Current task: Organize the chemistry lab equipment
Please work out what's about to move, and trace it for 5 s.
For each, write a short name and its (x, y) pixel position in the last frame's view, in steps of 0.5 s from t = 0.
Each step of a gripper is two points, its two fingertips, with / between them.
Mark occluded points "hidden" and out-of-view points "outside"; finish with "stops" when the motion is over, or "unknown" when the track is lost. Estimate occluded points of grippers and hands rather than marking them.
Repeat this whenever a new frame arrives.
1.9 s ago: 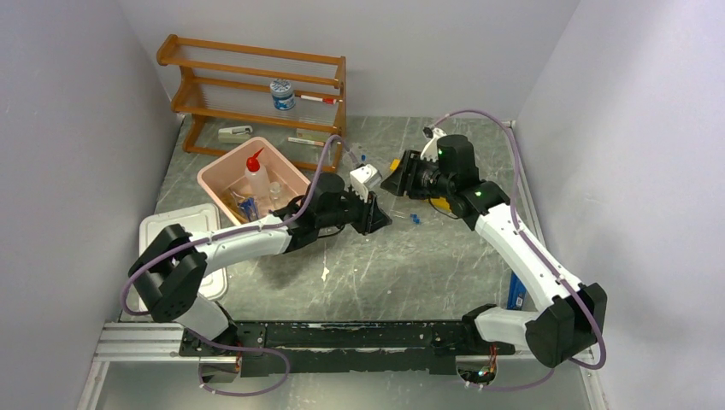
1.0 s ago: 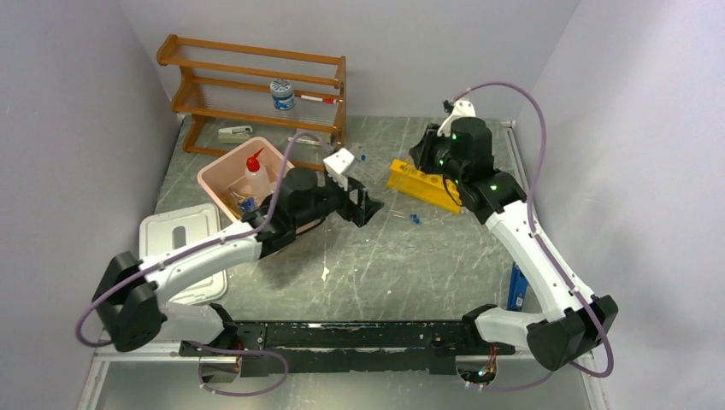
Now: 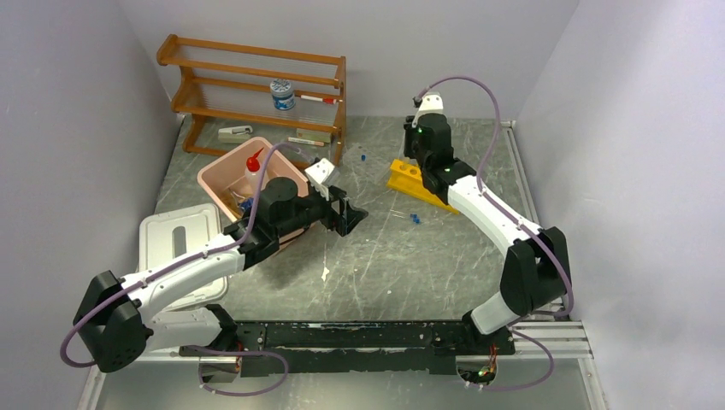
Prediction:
yellow test tube rack: (424, 186) (424, 186) (424, 187) (428, 187) (435, 189) (436, 189) (438, 188) (443, 186) stops
robot's right gripper: (408, 135)/(414, 135) (402, 143)/(408, 142) (401, 149)/(407, 149) (407, 150)/(412, 150) (412, 152)/(428, 152) (418, 131)/(440, 132) (407, 200)/(426, 198) (395, 216)/(415, 212) (394, 213)/(415, 209) (395, 218)/(419, 216) (394, 224)/(411, 221)

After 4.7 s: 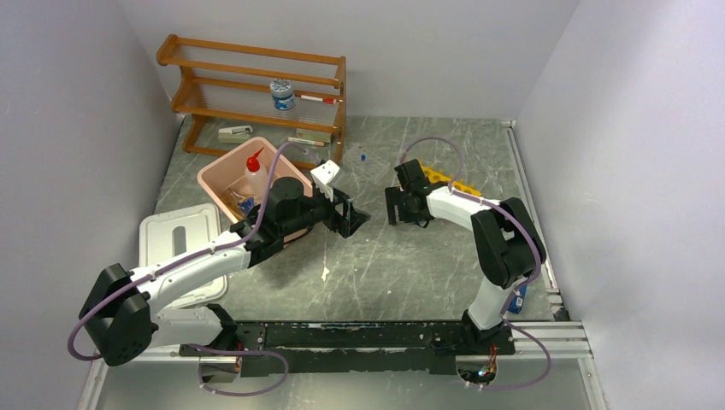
blue-capped test tube: (406, 216) hidden hidden (382, 225) (374, 221) (361, 213) (359, 203) (354, 188) (336, 153) stops
robot's left gripper: (350, 196)/(369, 215) (350, 196)/(369, 215) (350, 196)/(369, 214) (343, 196)/(364, 210) (321, 195)/(350, 192) (347, 206)/(358, 201) (347, 206)/(349, 204) (346, 174)/(347, 172) (327, 141)/(328, 138) stops
robot's right gripper: (393, 221)/(417, 219) (394, 225)/(407, 222) (388, 228)/(400, 223) (387, 221)/(388, 221) (368, 215)/(369, 214) (356, 216)/(357, 215) (350, 220)/(358, 211) (361, 172)/(367, 180) (347, 147)/(347, 155) (340, 148)/(340, 156) (338, 149)/(339, 156)

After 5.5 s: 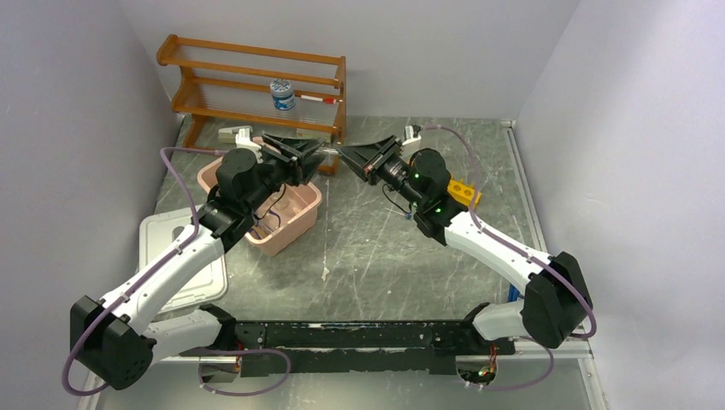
blue-capped test tube: (332, 151) (367, 139) hidden hidden hidden hidden hidden hidden (367, 159) stops
robot's left gripper: (323, 154)/(323, 139) (316, 163)/(333, 158) (323, 182)/(339, 194) (328, 183)/(342, 195) (328, 182)/(341, 195) (328, 182)/(341, 195) (328, 182)/(341, 195) (328, 182)/(341, 194) (327, 179)/(344, 194) (330, 164)/(347, 179) (330, 166)/(347, 180)
robot's right gripper: (339, 148)/(339, 150) (372, 136)/(374, 136) (379, 159)/(381, 158) (370, 159)/(372, 157) (368, 162)/(371, 161) (367, 163)/(370, 161) (370, 169)/(372, 168) (365, 171)/(380, 164) (380, 176)/(398, 169) (393, 205)/(402, 199) (394, 218)/(403, 212)

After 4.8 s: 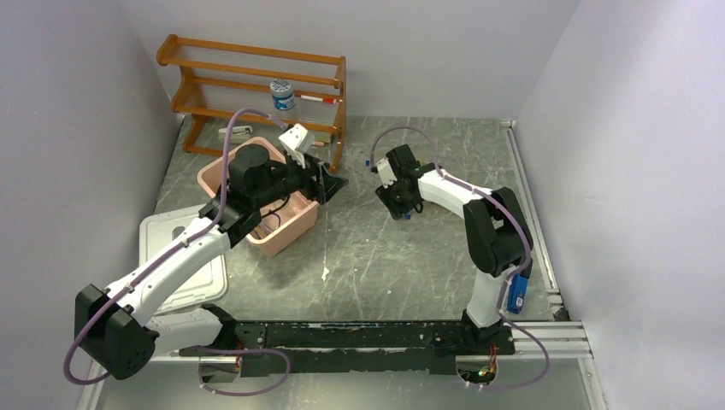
blue-capped test tube: (398, 212) (397, 214) (397, 215) hidden (372, 192) (367, 180) (359, 157) (361, 130) (360, 122) (359, 122) (367, 124)
robot's left gripper: (330, 165)/(347, 179) (329, 166)/(346, 180) (325, 164)/(344, 174) (326, 175)/(349, 173) (361, 185)/(371, 183) (366, 184)/(367, 184) (355, 147)/(355, 147) (345, 117)/(346, 117) (349, 112)/(350, 112) (349, 115)/(350, 115) (328, 127)/(344, 124)
robot's right gripper: (394, 217)/(403, 210) (395, 219)/(399, 216) (395, 219)/(396, 218) (381, 193)/(382, 191) (369, 198)/(370, 196) (367, 199)/(371, 193) (363, 160)/(378, 157) (375, 121)/(372, 128) (373, 122)/(370, 124) (368, 122)/(366, 124) (372, 117)/(373, 119)

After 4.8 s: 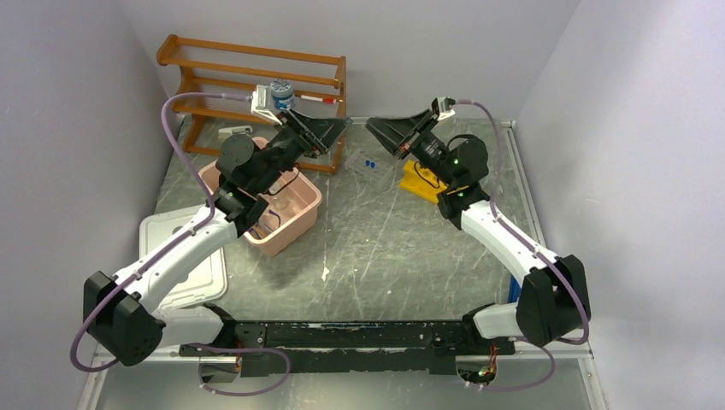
blue-capped test tube: (359, 120) (383, 134) hidden hidden hidden hidden hidden hidden hidden hidden hidden
robot's left gripper: (340, 120)/(350, 119) (326, 144)/(344, 150) (333, 169)/(350, 182) (327, 167)/(347, 180) (329, 165)/(348, 177) (331, 164)/(350, 176) stops
robot's right gripper: (369, 120)/(368, 122) (387, 134)/(390, 134) (382, 167)/(385, 166) (378, 172)/(381, 170) (379, 170)/(381, 169) (378, 167)/(381, 166) (380, 168)/(382, 166) (379, 172)/(382, 170) stops

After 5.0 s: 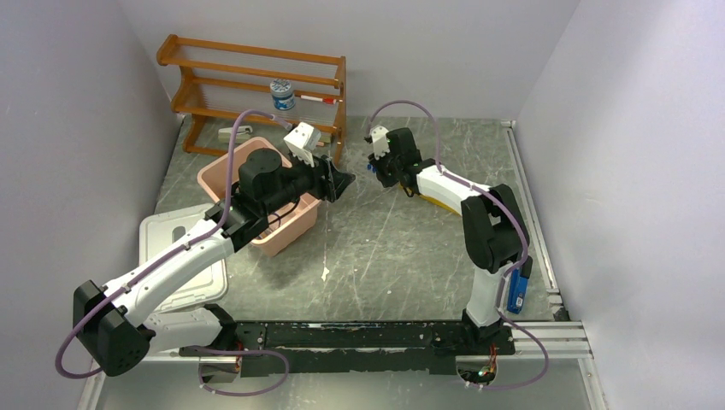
robot's left gripper: (336, 165)/(354, 175) (333, 166)/(353, 176) (267, 161)/(289, 157) (190, 209)/(210, 197) (211, 252)/(225, 240) (214, 243)/(222, 236) (217, 239)/(220, 236) (220, 240)/(226, 236) (222, 238)/(223, 237) (216, 230)/(216, 230) (212, 227)/(213, 226)
robot's right gripper: (378, 177)/(382, 175) (374, 170)/(391, 162) (381, 157)/(396, 153) (382, 161)/(391, 160) (381, 170)/(389, 169) (380, 173)/(387, 173) (375, 171)/(382, 170) (374, 174)/(380, 173) (370, 174)/(377, 172) (361, 172)/(370, 171) (335, 182)/(345, 179)

